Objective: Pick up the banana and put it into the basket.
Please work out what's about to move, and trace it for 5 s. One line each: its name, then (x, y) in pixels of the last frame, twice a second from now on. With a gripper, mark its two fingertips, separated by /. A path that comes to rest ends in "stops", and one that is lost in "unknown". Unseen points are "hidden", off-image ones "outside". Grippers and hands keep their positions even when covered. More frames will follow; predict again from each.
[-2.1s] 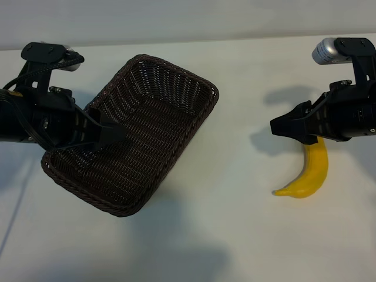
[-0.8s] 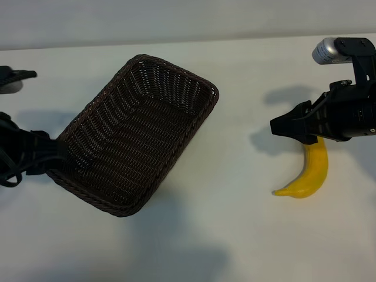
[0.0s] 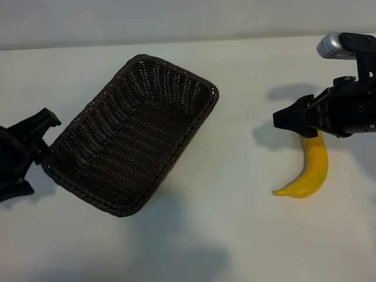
dark brown wicker basket: (130, 135) (130, 135) (130, 135) (131, 135) (134, 133) (141, 126) (143, 118) (151, 106) (165, 115) (185, 119) (184, 120)
robot's left gripper: (30, 187)/(57, 163) (39, 200)/(64, 176) (66, 197)/(89, 174) (75, 200)/(98, 178) (84, 202)/(104, 183) (89, 192)/(99, 182) (83, 167)/(89, 161) (73, 123)/(80, 119) (93, 112)/(101, 112) (115, 120)/(122, 119) (113, 122)/(120, 121)

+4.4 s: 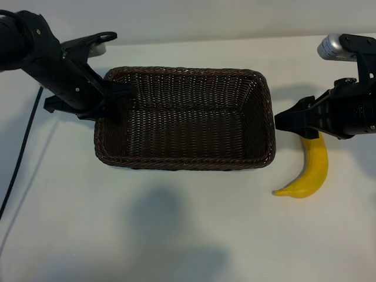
robot's left gripper: (115, 120)/(122, 119) (113, 122)/(120, 121) (104, 122)/(125, 120) (86, 99)/(112, 98) (48, 94)/(77, 97) outside/(25, 109) outside outside outside outside outside
robot's right gripper: (279, 122)/(302, 120) (280, 123)/(303, 120) (280, 123)/(303, 120) (280, 123)/(303, 120) (286, 125)/(311, 123) (299, 130)/(326, 129) (300, 132)/(327, 131) (300, 132)/(327, 131) (300, 137)/(327, 135) (314, 143)/(342, 144) (316, 147)/(346, 148)

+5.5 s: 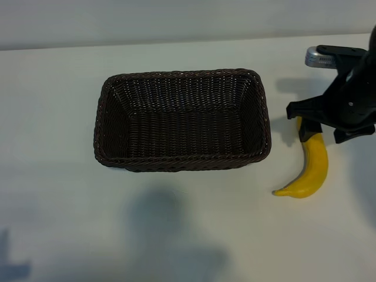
yellow banana: (310, 159) (310, 159) (311, 159) (313, 159) (324, 153) (319, 117) (279, 104) (218, 104) (180, 107) (174, 113) (172, 117)
robot's right gripper: (305, 138)/(335, 140) (303, 142)/(332, 143) (301, 153)/(329, 154) (307, 156)/(327, 156) (319, 152)/(340, 150) (322, 105)/(345, 102) (249, 93)/(269, 85) (204, 100)/(211, 79) (179, 105)/(176, 81) (172, 121)/(168, 101) (166, 119)/(164, 97)

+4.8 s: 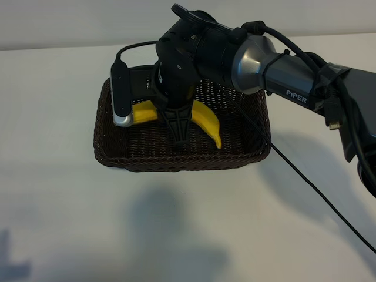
yellow banana: (171, 116) (173, 120) (175, 123) stops
robot's right gripper: (167, 119)/(164, 98) (166, 121)/(165, 94) (198, 87)/(202, 61) (290, 68)/(309, 56) (323, 60)/(347, 60) (359, 48)/outside outside outside outside outside outside

